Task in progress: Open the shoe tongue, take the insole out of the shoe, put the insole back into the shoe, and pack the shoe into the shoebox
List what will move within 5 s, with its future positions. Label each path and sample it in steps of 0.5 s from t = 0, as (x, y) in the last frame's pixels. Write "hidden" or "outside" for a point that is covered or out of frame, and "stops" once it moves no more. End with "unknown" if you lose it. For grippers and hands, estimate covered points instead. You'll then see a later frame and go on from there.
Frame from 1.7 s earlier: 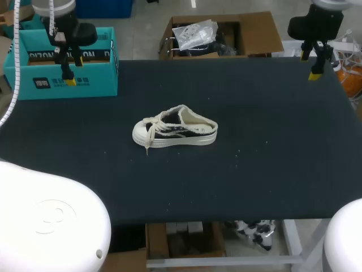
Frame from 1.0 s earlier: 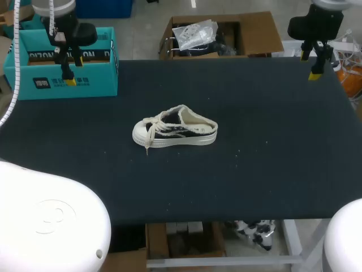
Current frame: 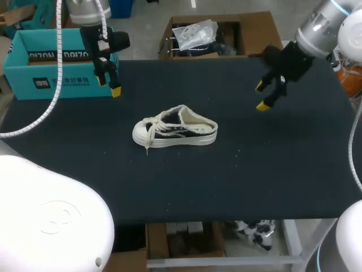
robot's left gripper: (109, 85) (111, 85) (141, 93) (159, 104) (165, 110) (167, 112) (171, 113) (174, 113) (162, 110) (145, 117) (150, 110)
robot's right gripper: (264, 95) (258, 102) (236, 115) (219, 128) (211, 131) (206, 131) stops

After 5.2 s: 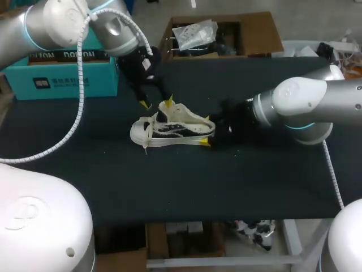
blue and white insole: (175, 130) (175, 130) (175, 130) (175, 130) (175, 130) (175, 131) (175, 131) (175, 130) (175, 128) (174, 124) (175, 119)
robot's left gripper: (157, 103) (162, 93) (173, 98) (179, 110) (178, 125) (177, 132) (178, 134) (178, 131) (179, 127) (178, 121) (176, 112)

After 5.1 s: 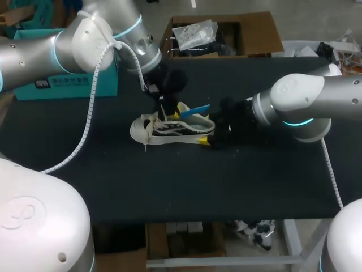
blue and white insole: (175, 118) (180, 126) (181, 127) (181, 127) (181, 127) (182, 124) (184, 121) (191, 113) (200, 103) (210, 92) (205, 81)
robot's left gripper: (176, 112) (188, 114) (197, 125) (202, 129) (203, 125) (205, 119) (205, 115) (203, 104) (212, 92) (217, 81) (207, 69)
robot's right gripper: (205, 130) (205, 130) (205, 130) (205, 130) (205, 130) (205, 130) (205, 130) (205, 130) (218, 133) (233, 122) (240, 106)

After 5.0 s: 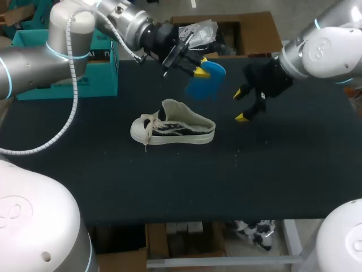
black and white canvas shoe: (173, 126) (173, 126) (173, 126) (173, 126) (173, 126) (173, 125) (175, 123) (179, 123) (178, 136) (185, 141) (187, 142)
blue and white insole: (205, 81) (180, 71) (140, 77) (103, 98) (87, 109) (86, 110) (99, 99) (113, 70) (125, 48) (133, 40) (138, 45)
robot's left gripper: (207, 69) (175, 58) (124, 60) (85, 83) (68, 99) (64, 102) (79, 91) (96, 56) (109, 29) (116, 20) (120, 25)
robot's right gripper: (240, 106) (226, 98) (205, 93) (192, 100) (183, 105) (181, 106) (182, 105) (187, 102) (186, 116) (194, 126) (203, 123)

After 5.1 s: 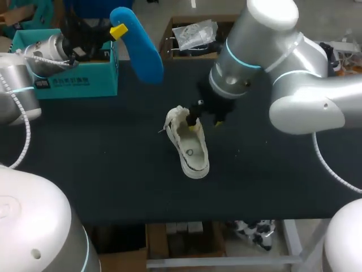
blue and white insole: (139, 46) (141, 54) (145, 70) (149, 80) (154, 86) (157, 91) (157, 91) (157, 91) (157, 91) (166, 95) (177, 103)
robot's left gripper: (121, 26) (123, 29) (128, 50) (133, 62) (138, 62) (145, 61) (144, 61) (144, 61) (144, 61) (150, 65) (170, 86)
robot's right gripper: (205, 123) (207, 124) (222, 132) (226, 140) (226, 141) (225, 143) (220, 134) (221, 133) (217, 128) (213, 135) (208, 136)

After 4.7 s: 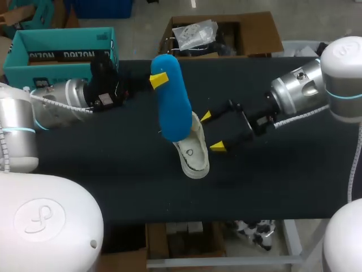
blue and white insole: (172, 99) (180, 107) (189, 114) (197, 122) (202, 130) (203, 133) (206, 142) (207, 151) (206, 155) stops
robot's left gripper: (160, 73) (173, 94) (180, 104) (183, 109) (166, 103) (163, 98) (155, 90) (150, 92) stops
robot's right gripper: (211, 135) (207, 136) (207, 137) (211, 139) (214, 145) (214, 145) (217, 154) (220, 164) (214, 164) stops

